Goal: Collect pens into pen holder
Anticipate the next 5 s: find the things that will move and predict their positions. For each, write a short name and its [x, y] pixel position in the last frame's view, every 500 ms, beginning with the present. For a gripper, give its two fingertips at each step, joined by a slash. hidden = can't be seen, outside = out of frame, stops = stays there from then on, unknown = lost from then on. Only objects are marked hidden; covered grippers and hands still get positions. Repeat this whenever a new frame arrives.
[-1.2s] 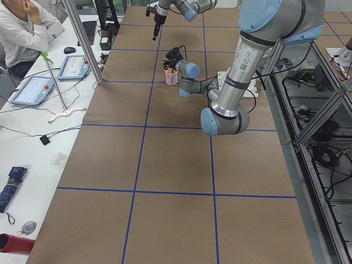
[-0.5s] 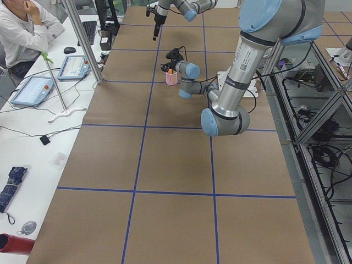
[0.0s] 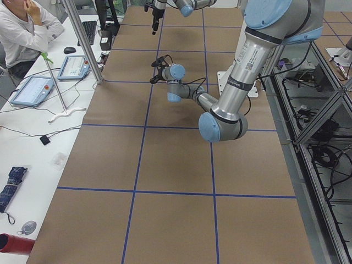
robot's left gripper: [152, 79]/[162, 72] [136, 100]/[145, 91] [125, 128]/[136, 117] [127, 173]/[136, 156] [143, 207]/[148, 187] [151, 199]/[154, 179] [158, 189]/[160, 170] [160, 185]/[162, 166] stops
robot's right gripper: [154, 35]/[153, 29] [155, 22]/[153, 16] [163, 13]/[162, 7] [174, 4]/outside [177, 3]/outside [176, 3]/outside [175, 2]/outside [175, 2]/outside [176, 3]/outside stops

